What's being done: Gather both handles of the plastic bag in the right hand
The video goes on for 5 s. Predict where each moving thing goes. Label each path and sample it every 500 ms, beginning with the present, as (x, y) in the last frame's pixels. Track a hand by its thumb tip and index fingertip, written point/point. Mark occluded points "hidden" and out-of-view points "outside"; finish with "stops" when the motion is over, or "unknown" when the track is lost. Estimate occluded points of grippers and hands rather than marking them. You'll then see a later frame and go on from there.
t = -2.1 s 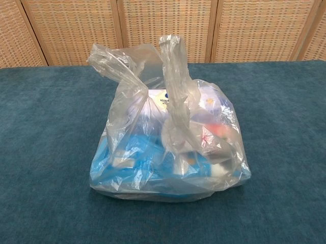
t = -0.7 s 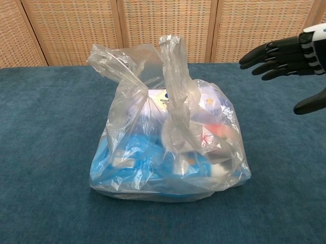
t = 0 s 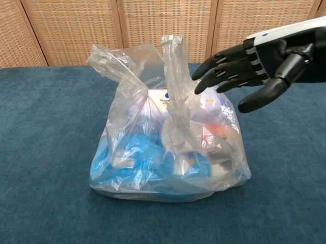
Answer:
translucent plastic bag with groceries: (169, 133) (169, 133) (168, 133) (168, 131) (168, 129) (169, 128) (170, 126) (171, 125) stops
left robot hand: outside outside outside outside outside outside outside (45, 79)/(72, 15) (69, 78)/(96, 23) (98, 70)/(124, 29) (111, 66)/(134, 36)
right robot hand: (240, 108)/(196, 93) (179, 82)/(154, 70) (159, 62)/(144, 70) (137, 11)/(132, 34) (143, 1)/(158, 13) (161, 5)/(206, 12) (182, 0)/(226, 0) (190, 0)/(233, 0) (191, 0)/(231, 1) (192, 0)/(229, 5) (190, 3)/(226, 8)

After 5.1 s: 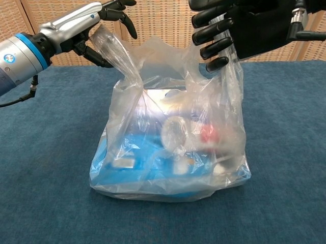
translucent plastic bag with groceries: (172, 123) (173, 121) (169, 117) (162, 112) (162, 109) stops
left robot hand: (114, 65)/(135, 38) (127, 50)/(140, 27) outside outside outside outside outside outside outside outside outside
right robot hand: (190, 4)/(226, 9) (187, 6)/(224, 11) (186, 6)/(225, 10) (185, 6)/(227, 9) (183, 0)/(186, 8) (175, 0)/(161, 1) (166, 0)/(146, 0) (162, 0)/(142, 3) (158, 0)/(138, 1) (152, 0)/(126, 2) (145, 0)/(118, 1)

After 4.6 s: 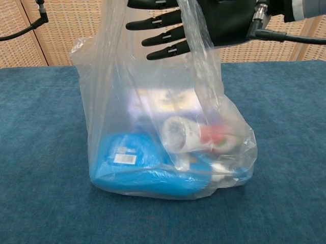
right robot hand: (150, 0)/(124, 3) (144, 0)/(117, 0) (132, 0)/(107, 0) (123, 0)/(98, 0) (122, 0)/(98, 2) (122, 0)/(97, 2) (121, 0)/(96, 2) (124, 0)/(98, 0) (129, 0)/(103, 0) (132, 0)/(107, 0) (137, 0)/(114, 0)

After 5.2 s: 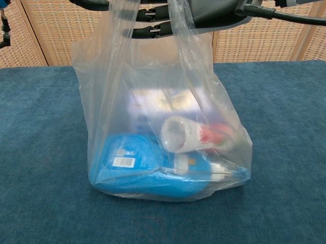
translucent plastic bag with groceries: (158, 107) (158, 107) (159, 107) (160, 106) (161, 105) (164, 105) (170, 104) (175, 103) (182, 101) (183, 98) (187, 87)
left robot hand: (112, 6)/(120, 0) (81, 9)/(92, 0) outside outside outside outside outside outside outside outside outside
right robot hand: (140, 0)/(118, 0) (142, 0)/(121, 0) (138, 0)/(119, 0) (134, 0)/(116, 0) (138, 0)/(122, 0) (145, 0)/(132, 0) (155, 0)/(143, 0) (166, 0)/(155, 0) (178, 0)/(170, 0) (180, 0)/(173, 0) outside

